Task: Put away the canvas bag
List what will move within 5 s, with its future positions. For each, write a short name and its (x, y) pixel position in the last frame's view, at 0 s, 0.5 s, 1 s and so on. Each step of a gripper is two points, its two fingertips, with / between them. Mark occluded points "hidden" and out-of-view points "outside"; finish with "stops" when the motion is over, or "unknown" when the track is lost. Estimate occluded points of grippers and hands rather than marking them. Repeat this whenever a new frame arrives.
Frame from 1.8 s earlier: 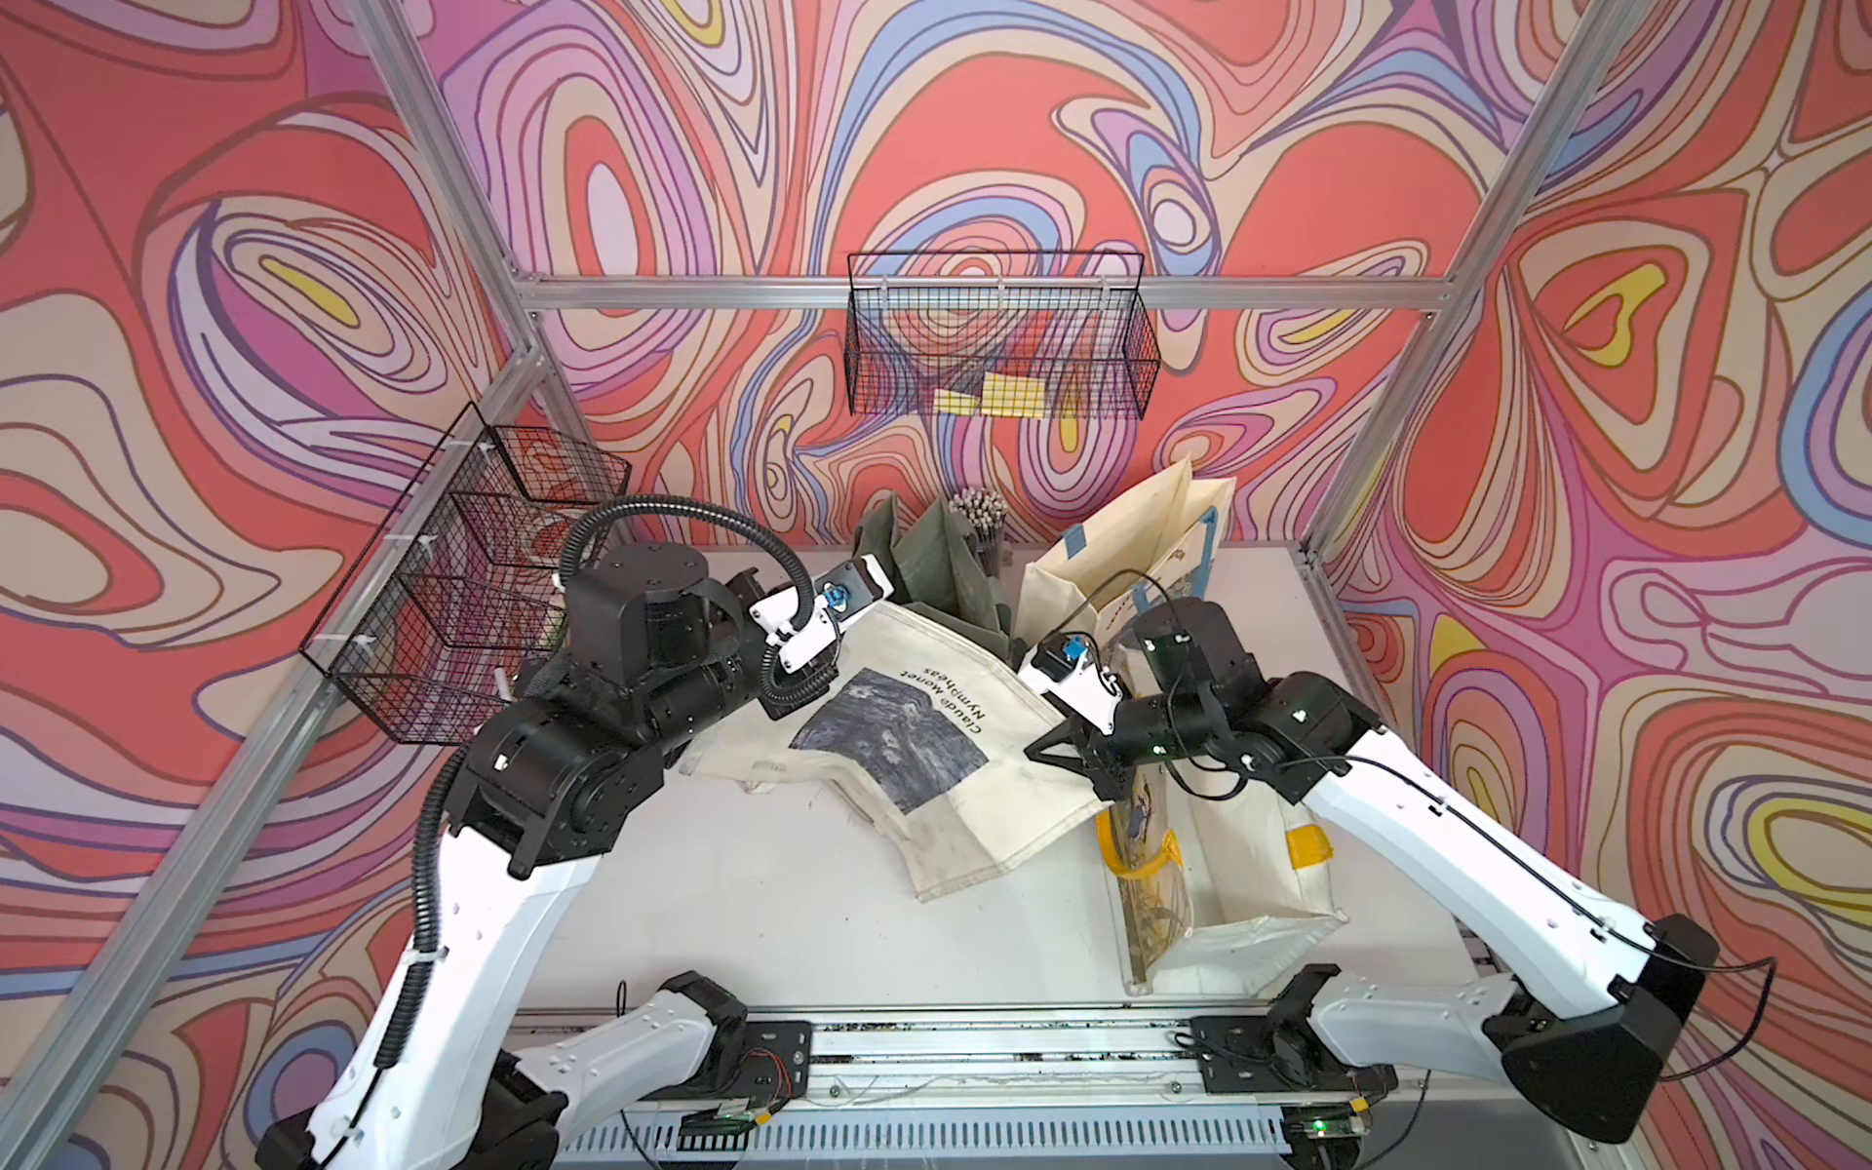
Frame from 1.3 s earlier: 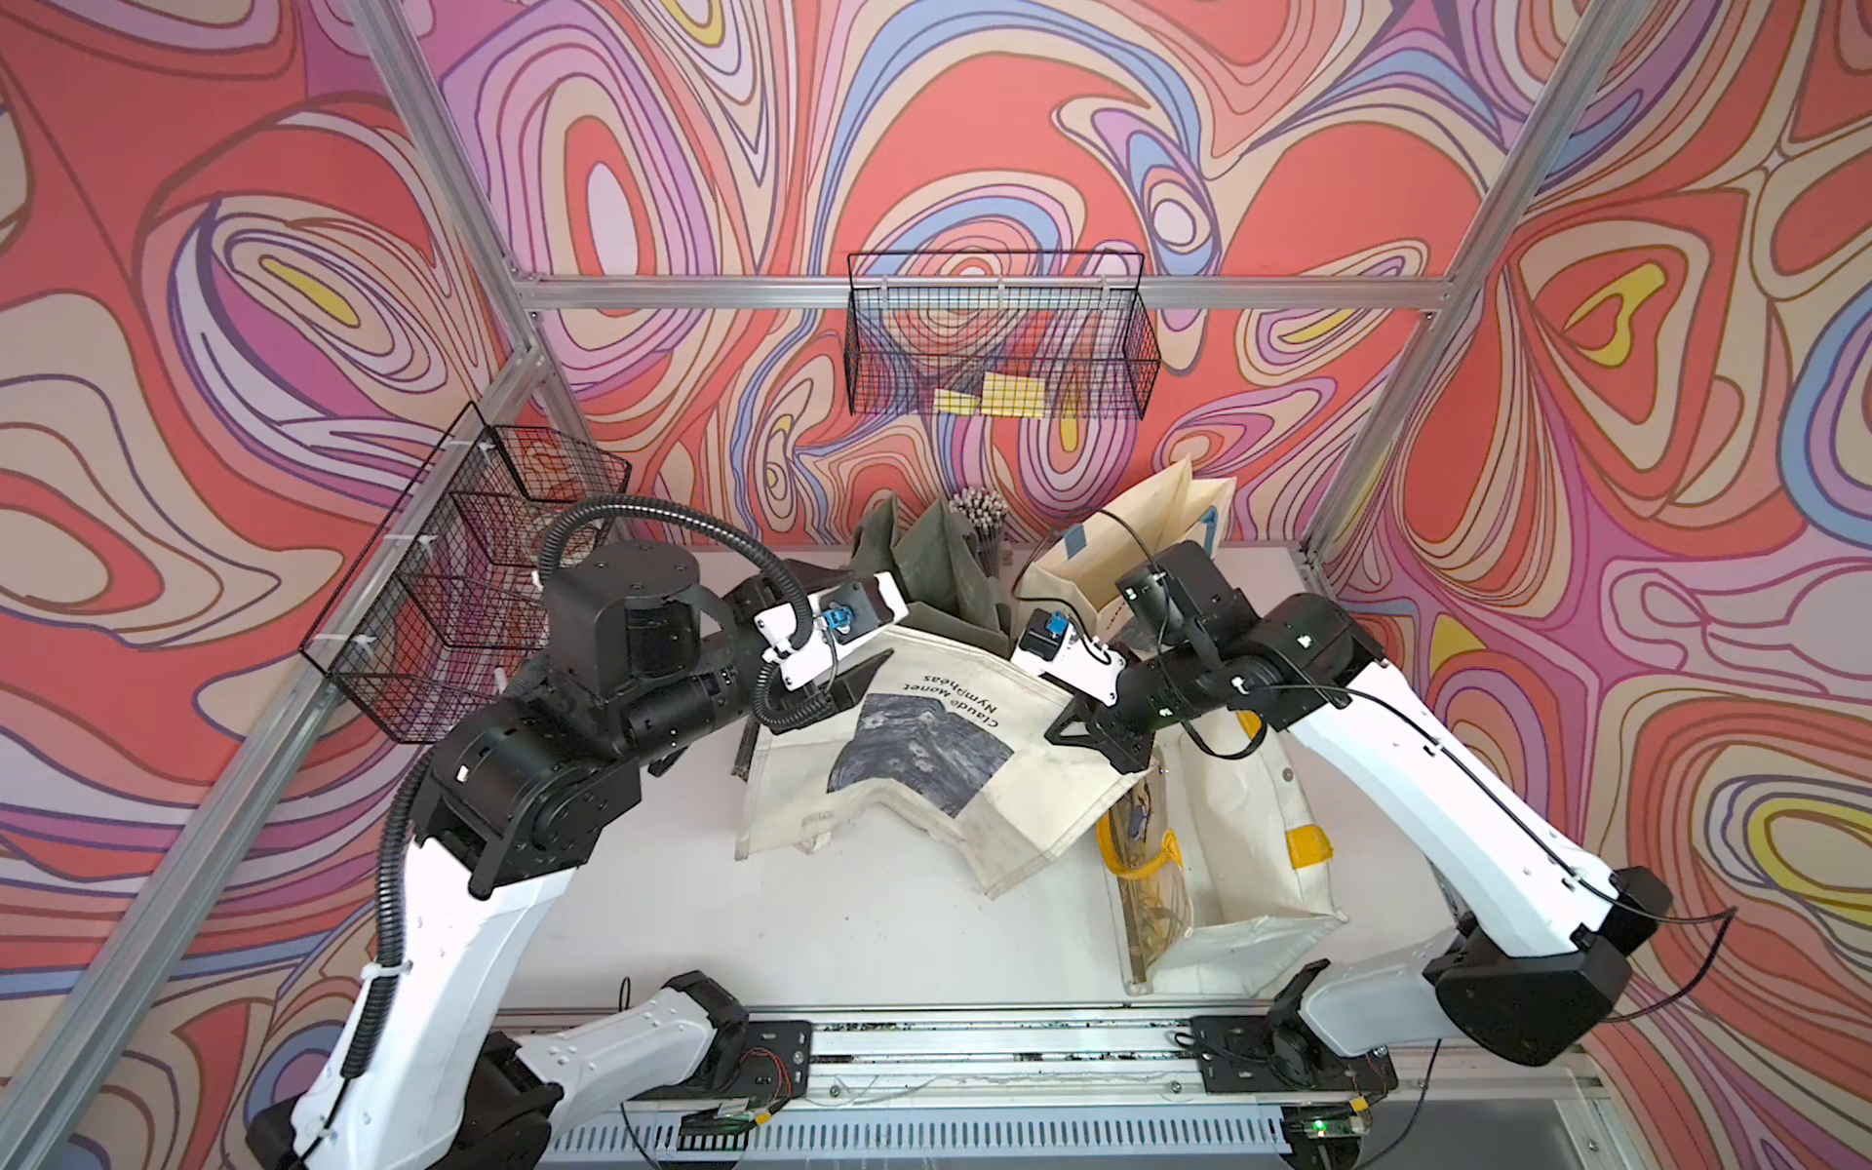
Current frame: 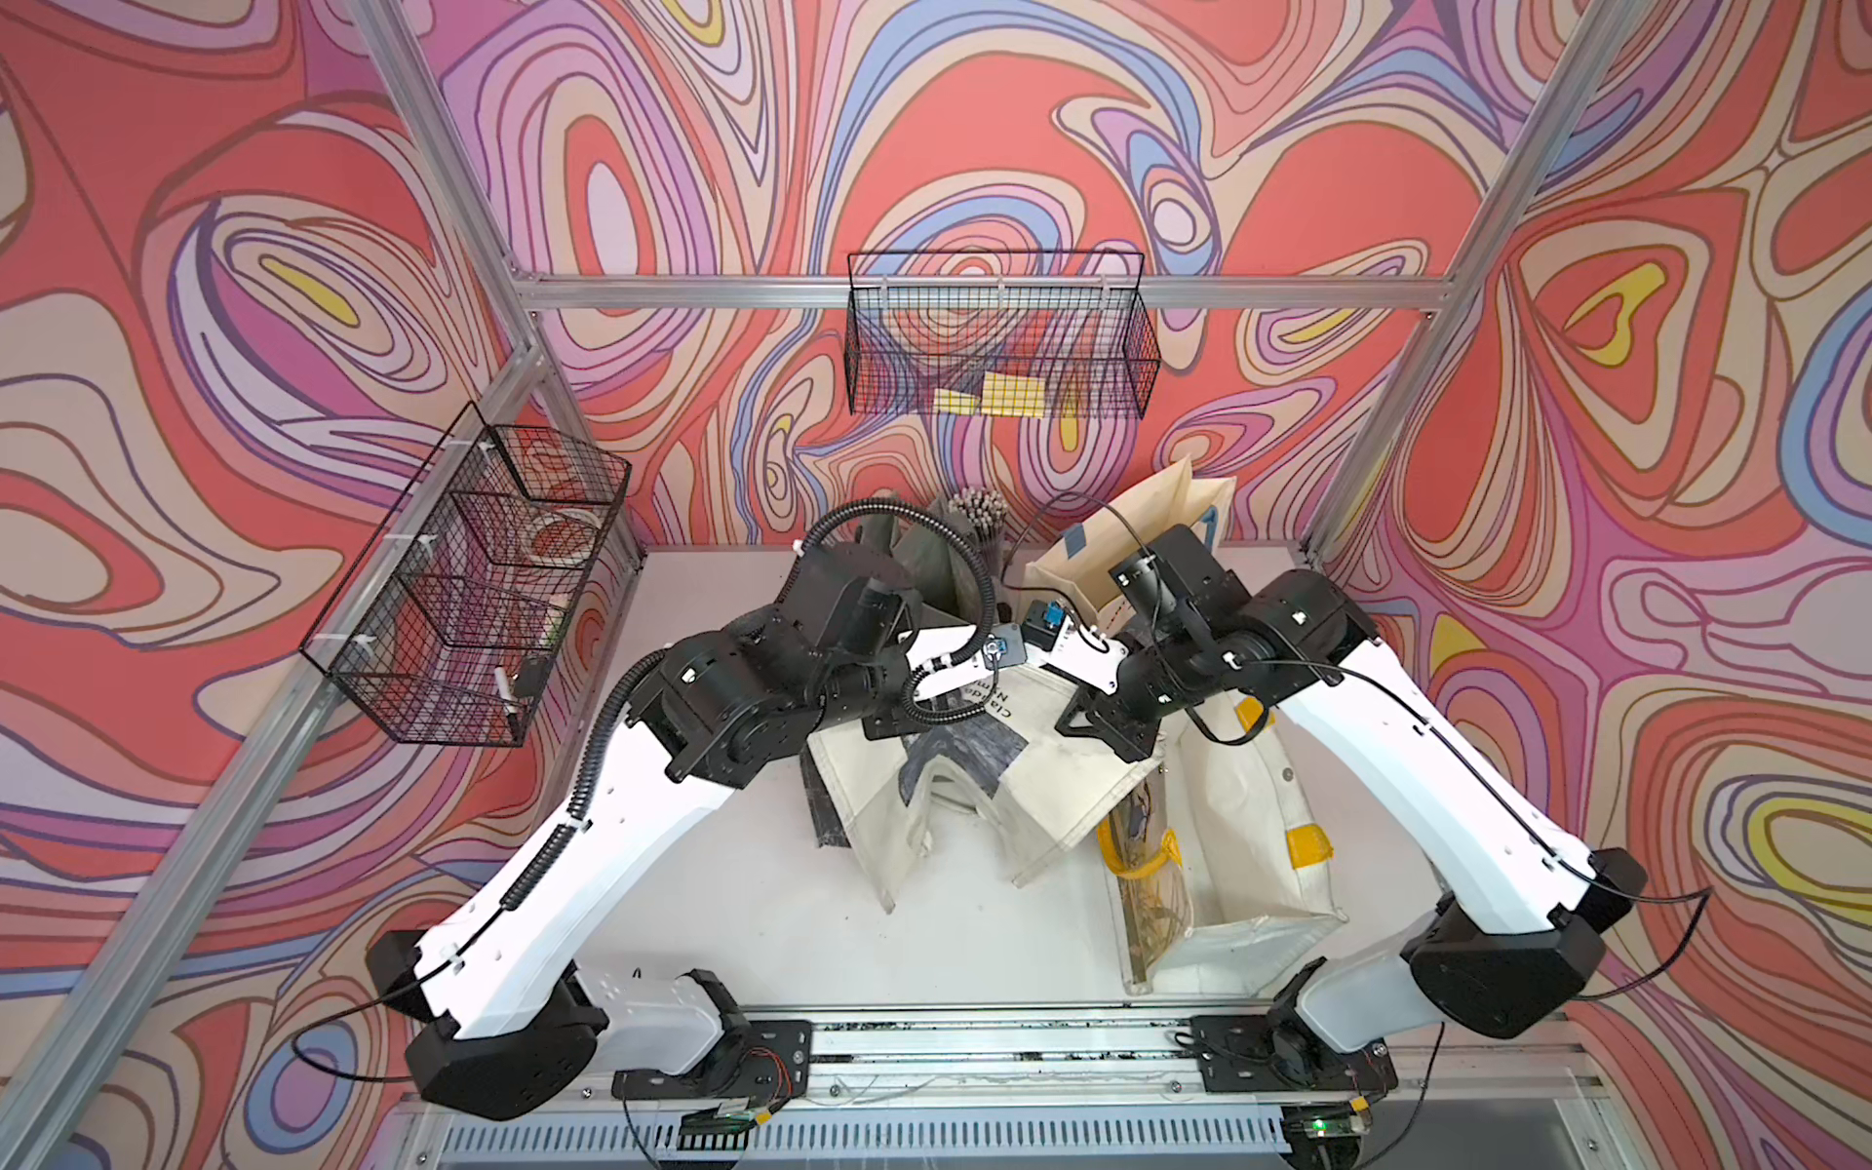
cream Claude Monet canvas tote: (965, 766) (942, 752) (918, 737) (921, 755) (918, 763) (899, 766) (888, 766) (890, 770) (889, 772) (881, 771) (869, 765)
robot's left gripper: (949, 655)/(949, 658) (890, 658)/(892, 662) (865, 642)/(882, 682) (940, 626)/(957, 685) (942, 656)/(944, 661) (903, 669)/(905, 673) (927, 629)/(947, 683) (988, 650)/(989, 653) (970, 654)/(972, 659) (959, 651)/(961, 656) (955, 645)/(956, 650)
robot's right gripper: (1061, 728)/(1063, 726) (1041, 742)/(1050, 719) (1037, 698)/(1038, 693) (1040, 705)/(1042, 700) (1038, 727)/(1048, 695) (1039, 690)/(1044, 676) (1032, 675)/(1033, 669) (1023, 677)/(1026, 665) (1026, 729)/(1039, 687) (1021, 729)/(1027, 710) (1012, 737)/(1018, 718)

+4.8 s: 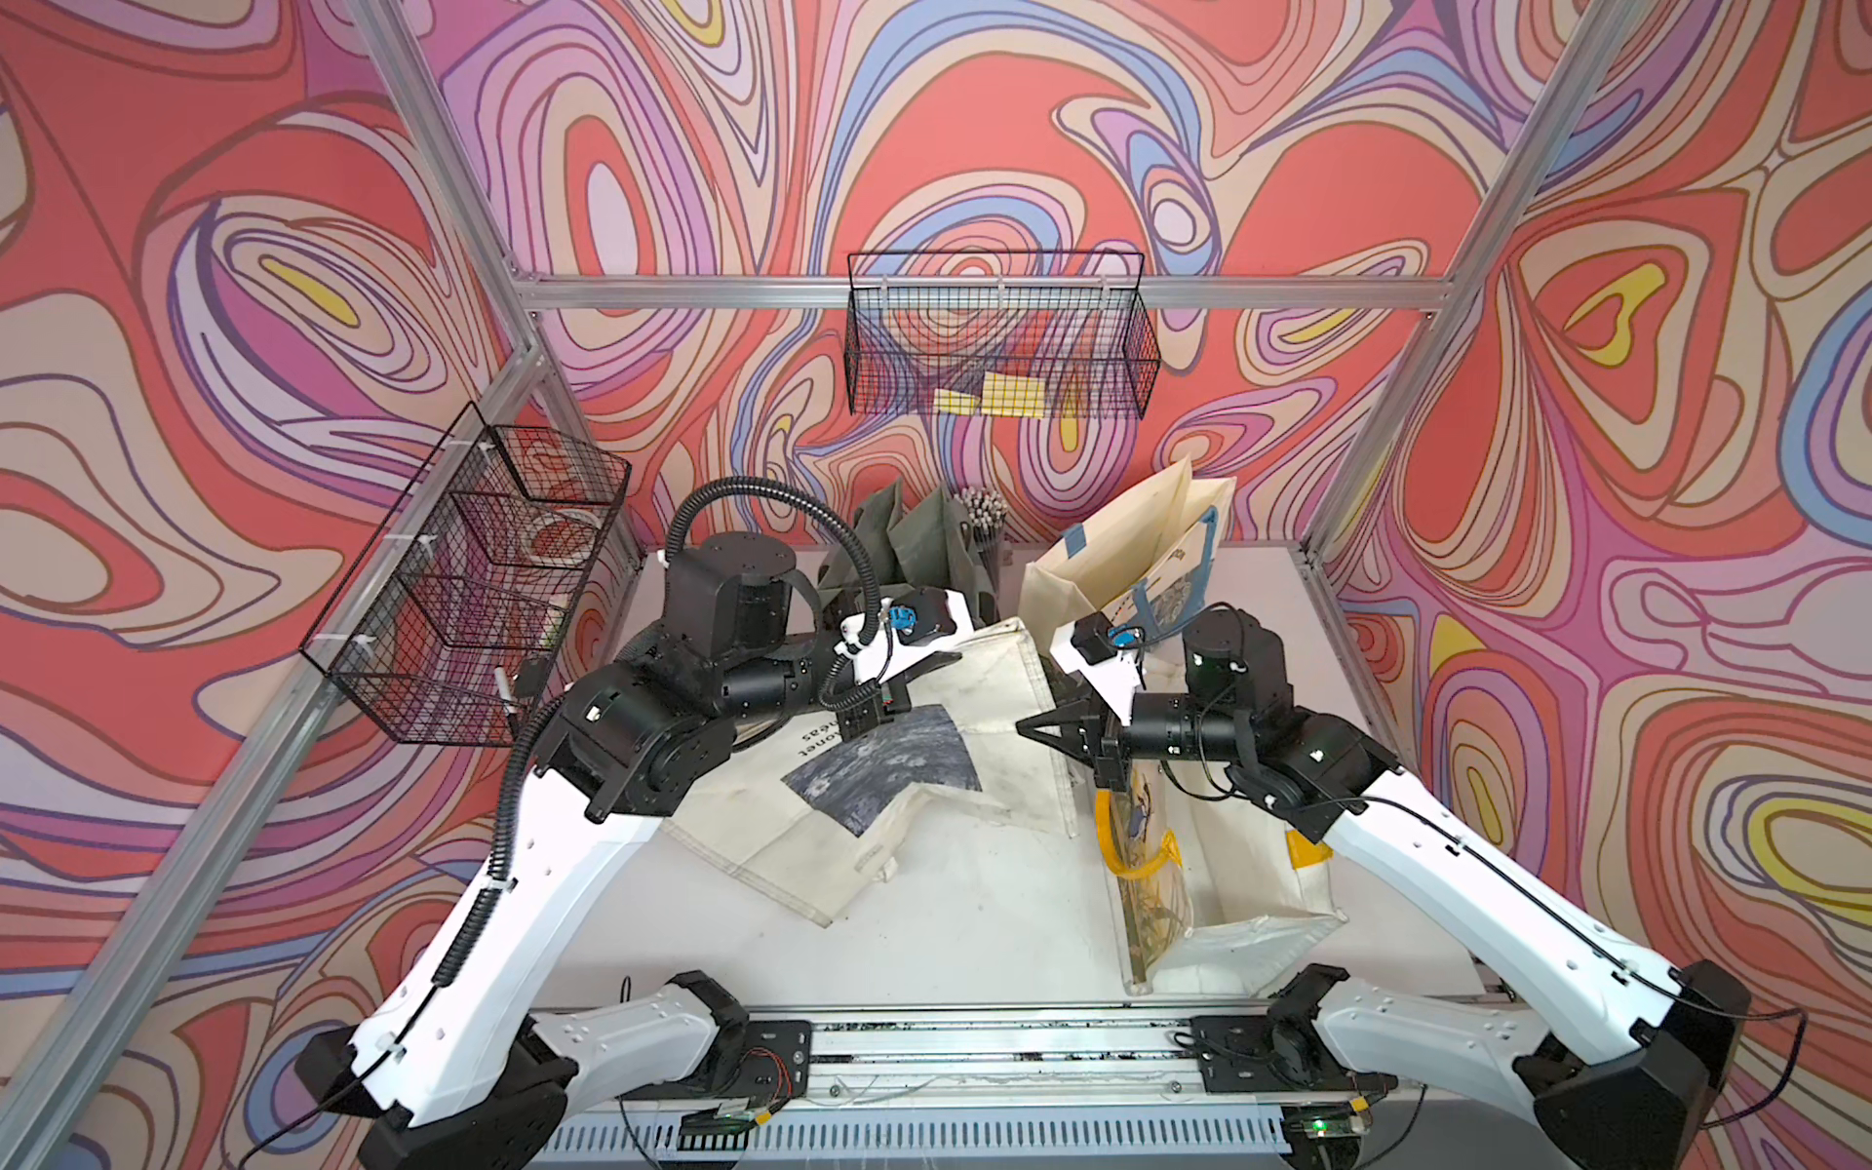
cream Claude Monet canvas tote: (875, 769) (864, 761) (814, 751) (766, 740) (748, 724) (738, 761) (729, 785) (728, 770) (738, 764) stops
grey-green fabric bag: (907, 591) (907, 591) (899, 588) (890, 584) (874, 576) stops
robot's left gripper: (956, 648)/(957, 653) (946, 639)/(948, 644) (878, 631)/(881, 636) (806, 585)/(809, 590) (823, 566)/(825, 570) (819, 568)/(822, 572) (818, 667)/(826, 679) (760, 633)/(814, 673) (796, 643)/(846, 694) (834, 654)/(866, 713) (848, 686)/(850, 690)
robot's right gripper: (1019, 725)/(1020, 722) (1006, 749)/(1010, 737) (953, 730)/(954, 728) (866, 714)/(867, 712) (858, 683)/(860, 681) (842, 668)/(843, 665) (849, 697)/(850, 694) (865, 710)/(866, 708) (865, 716)/(867, 713) (867, 720)/(868, 717) (876, 725)/(884, 711)

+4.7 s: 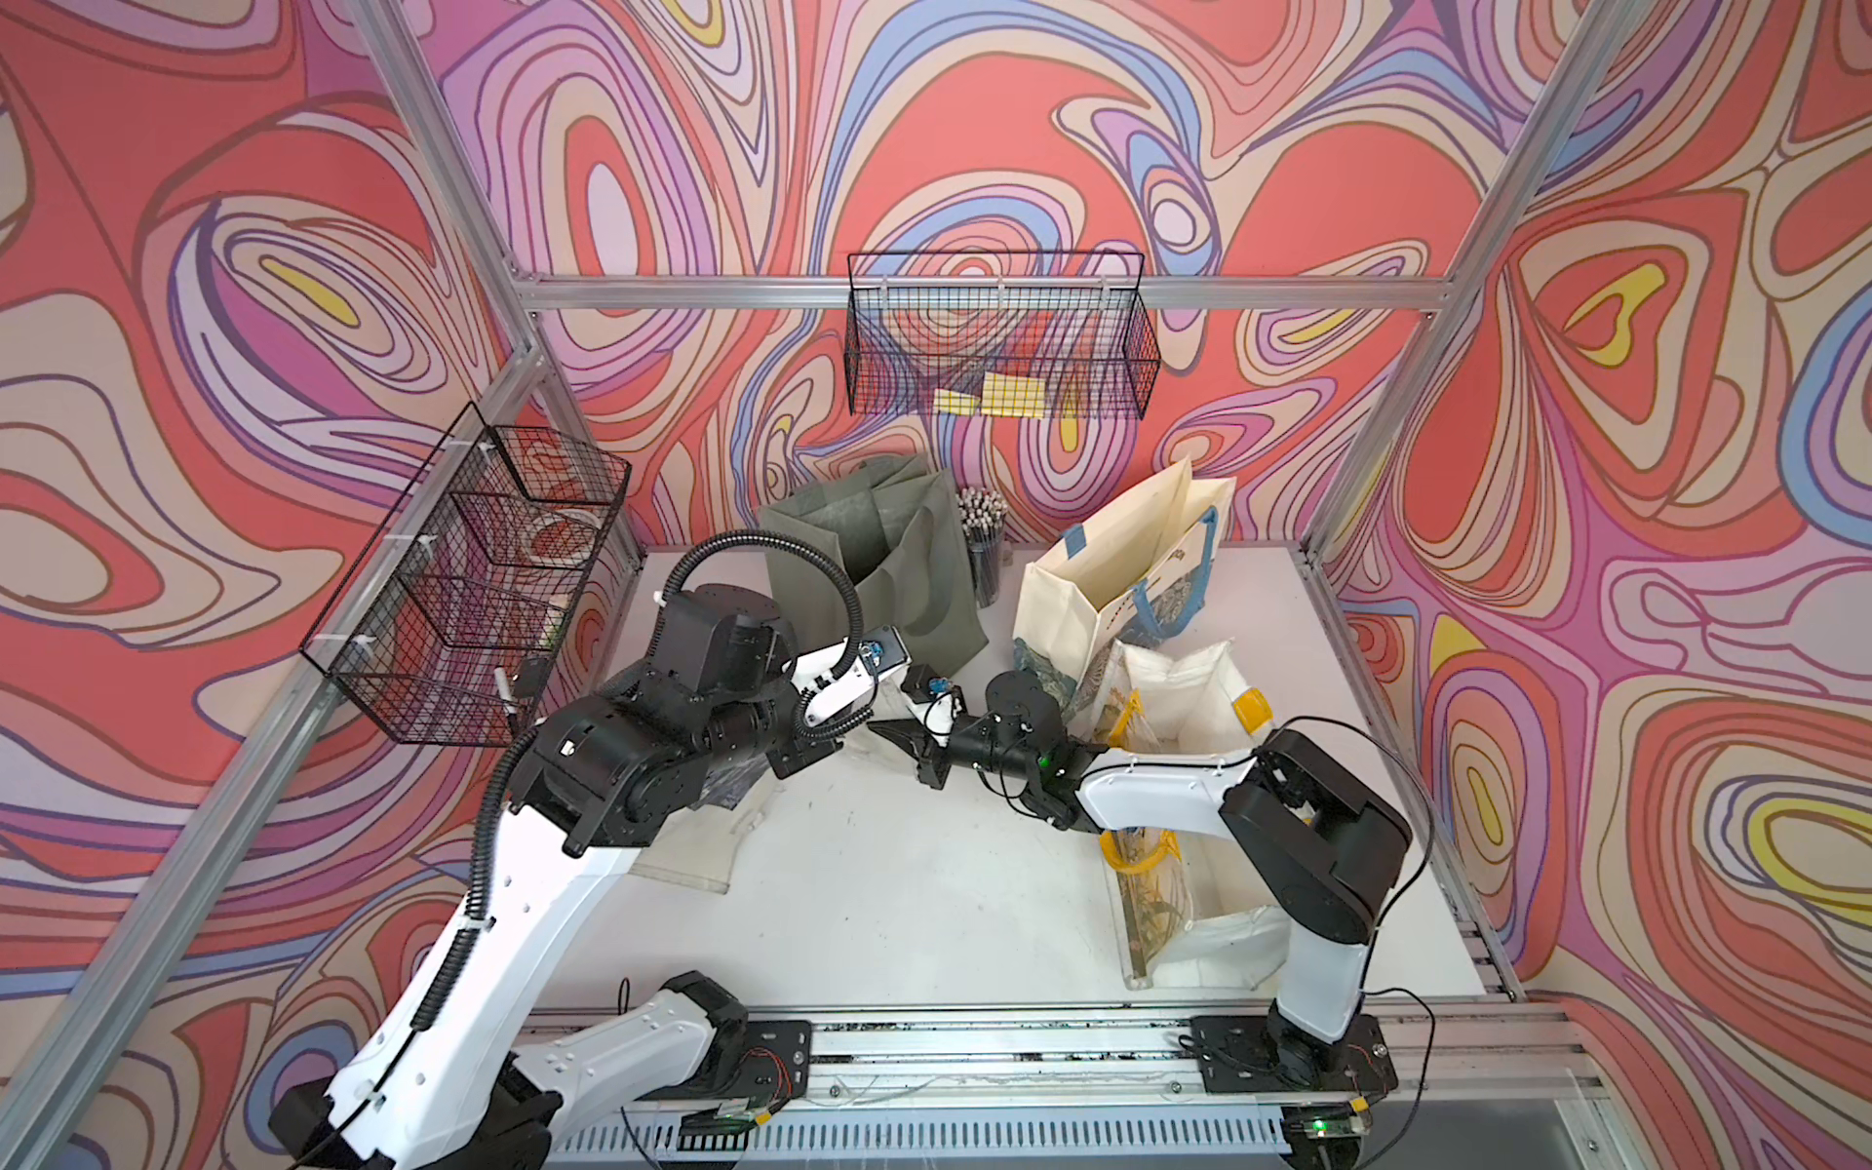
cream Claude Monet canvas tote: (746, 766) (743, 773) (740, 779) (736, 785) (733, 791) (736, 797) (755, 809) (788, 846) (802, 852) (814, 855) (819, 854)
robot's left gripper: (847, 677)/(855, 693) (843, 686)/(846, 690) (845, 687)/(847, 691) (867, 693)/(869, 697) (881, 688)/(884, 692) (886, 716)/(888, 720) (883, 777)/(886, 782) (825, 725)/(861, 785) (764, 689)/(824, 731) (718, 745)/(787, 743) (691, 840)/(758, 810)
robot's right gripper: (870, 722)/(871, 720) (883, 710)/(896, 696) (969, 663)/(987, 677) (941, 679)/(959, 733) (939, 714)/(952, 779) (928, 701)/(934, 763) (916, 733)/(917, 736) (907, 732)/(908, 735) (918, 740)/(920, 742) stops

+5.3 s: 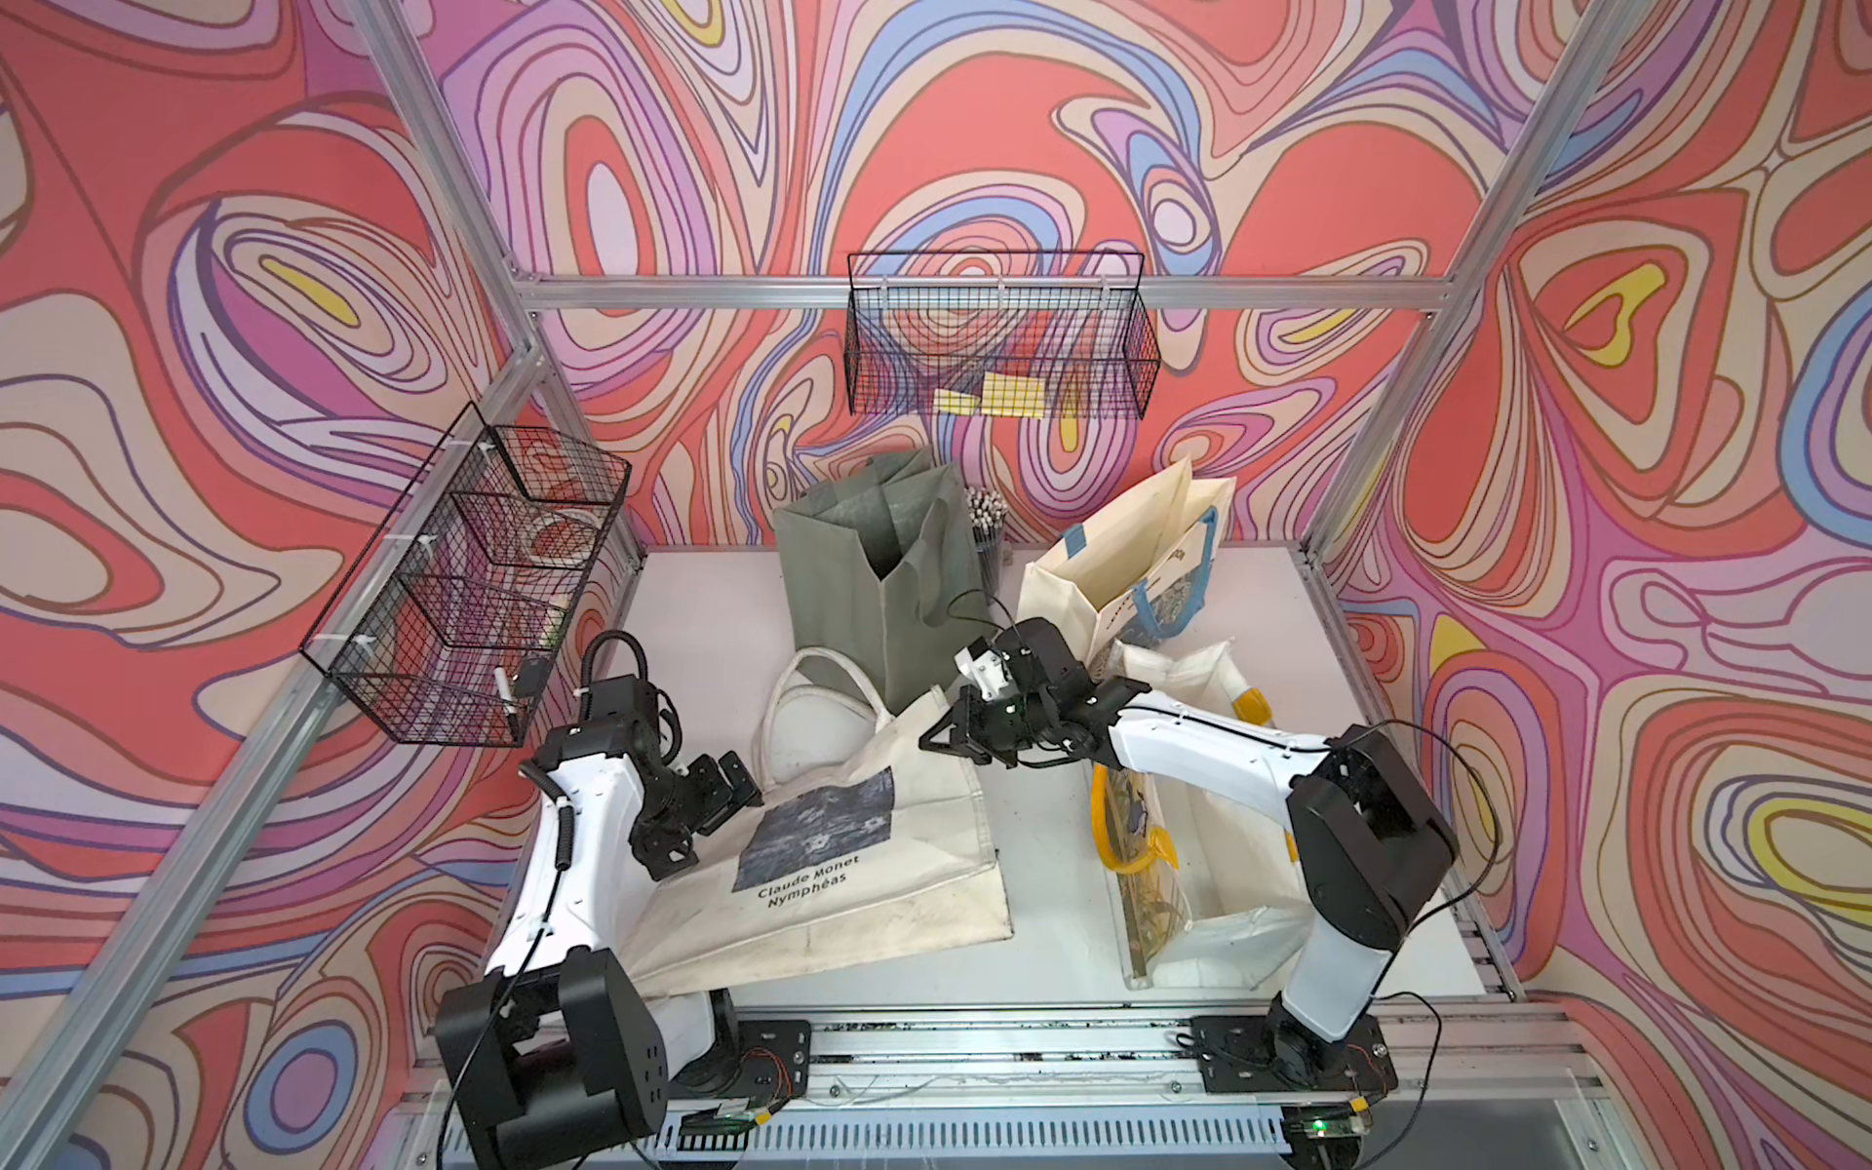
cream Claude Monet canvas tote: (819, 848) (824, 848) (829, 826) (823, 800) (817, 802) (791, 813) (768, 824) stops
robot's left gripper: (697, 857)/(758, 803) (717, 875)/(762, 808) (689, 785)/(740, 729) (668, 739)/(731, 695) (659, 747)/(729, 709) (658, 757)/(723, 718) (695, 804)/(752, 760) (706, 846)/(757, 794) (675, 850)/(728, 804) (652, 803)/(707, 768) (747, 828)/(799, 792)
robot's right gripper: (922, 743)/(924, 744) (917, 750)/(919, 751) (901, 705)/(902, 705) (871, 639)/(872, 639) (885, 691)/(886, 692) (871, 696)/(873, 698) (854, 713)/(867, 725) (876, 702)/(908, 721) (907, 658)/(944, 671) (921, 661)/(960, 667) (929, 665)/(973, 669)

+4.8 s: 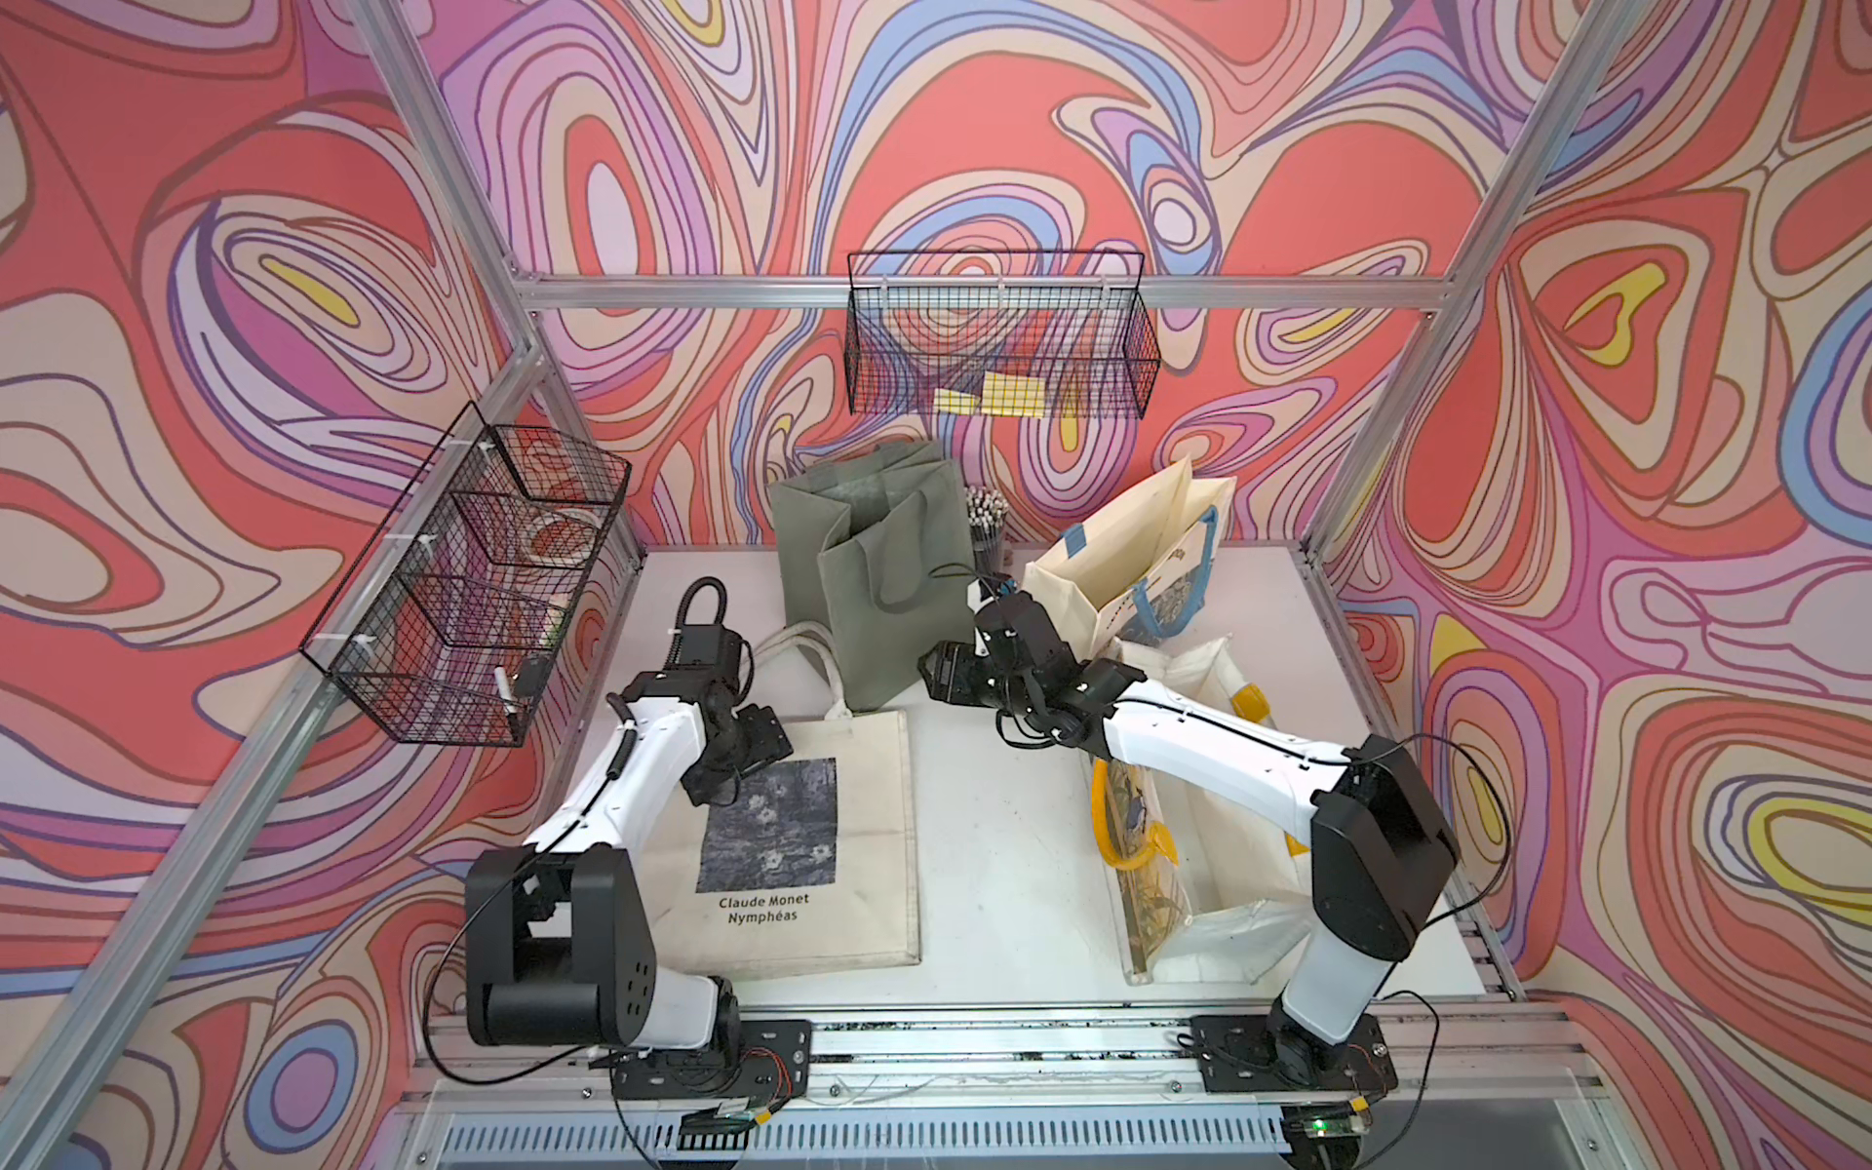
cream Claude Monet canvas tote: (769, 837) (769, 837) (741, 831) (711, 826) (690, 822) stops
grey-green fabric bag: (878, 567) (878, 567) (874, 564) (871, 561) (870, 559) (875, 558) (877, 552) (888, 553) (900, 591) (912, 629) (918, 638)
robot's left gripper: (719, 787)/(775, 754) (744, 832)/(798, 800) (711, 797)/(764, 776) (665, 789)/(723, 772) (735, 636)/(803, 633) (796, 573)/(835, 576) (825, 560)/(827, 560) (854, 558)/(856, 558) (903, 625)/(905, 625) (901, 666)/(947, 669) (814, 652)/(889, 669)
robot's right gripper: (921, 662)/(961, 667) (940, 656)/(986, 661) (955, 656)/(1001, 663) (950, 659)/(995, 663) (967, 648)/(1014, 646) (979, 660)/(1026, 657) (979, 660)/(1026, 658) (979, 660)/(1026, 657) (984, 663)/(1031, 659) (1032, 659)/(1083, 659) (1010, 636)/(1059, 638)

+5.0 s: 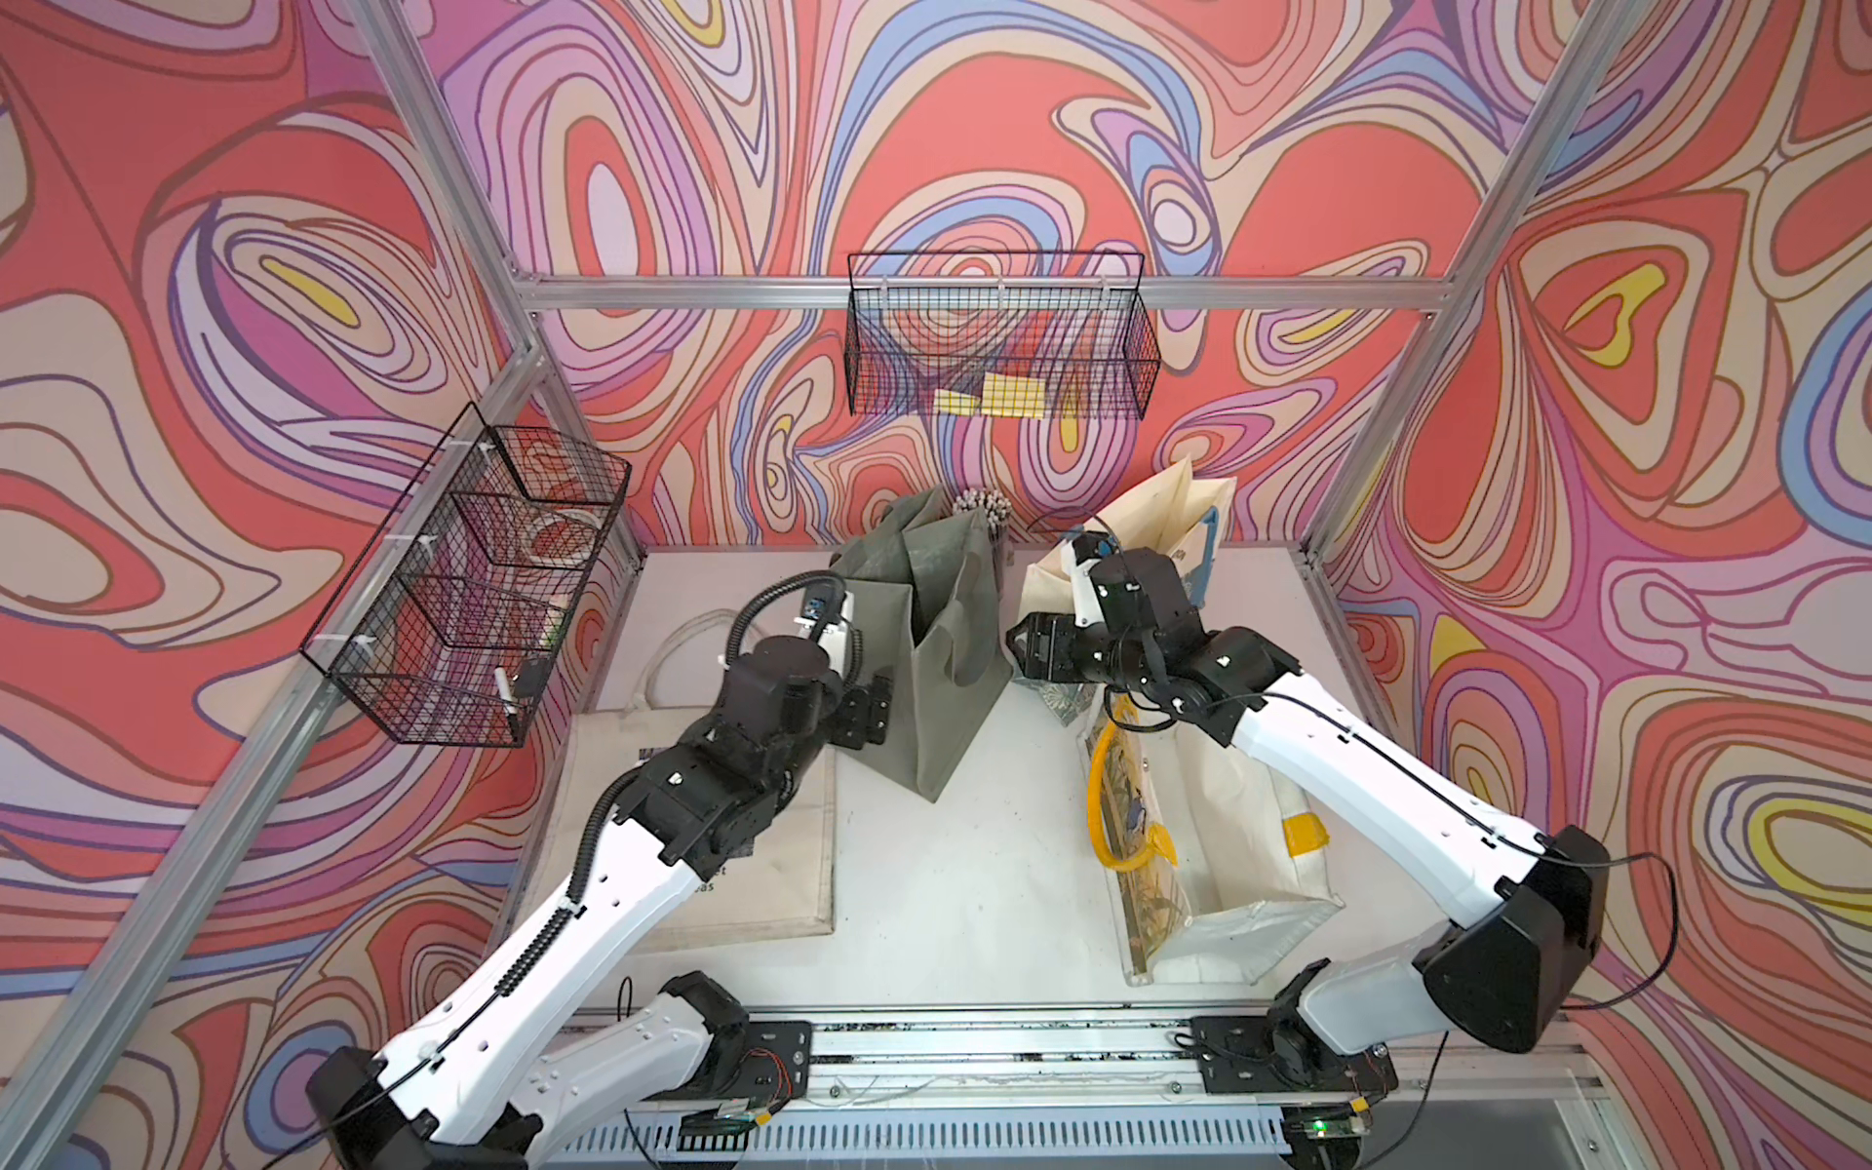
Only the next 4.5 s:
robot's left gripper: (814, 652)/(889, 669) (805, 646)/(867, 666) (828, 612)/(880, 648) (831, 607)/(880, 647) (803, 600)/(857, 636) (840, 602)/(842, 603) (863, 638)/(864, 639) (868, 671)/(891, 688) (871, 685)/(906, 717) (877, 686)/(913, 719)
robot's right gripper: (1010, 636)/(1059, 638) (990, 660)/(1033, 655) (959, 714)/(1001, 700) (953, 694)/(996, 686) (948, 694)/(990, 685) (940, 721)/(979, 703) (947, 704)/(988, 688) (937, 705)/(977, 691) (929, 697)/(969, 686) (925, 696)/(965, 686)

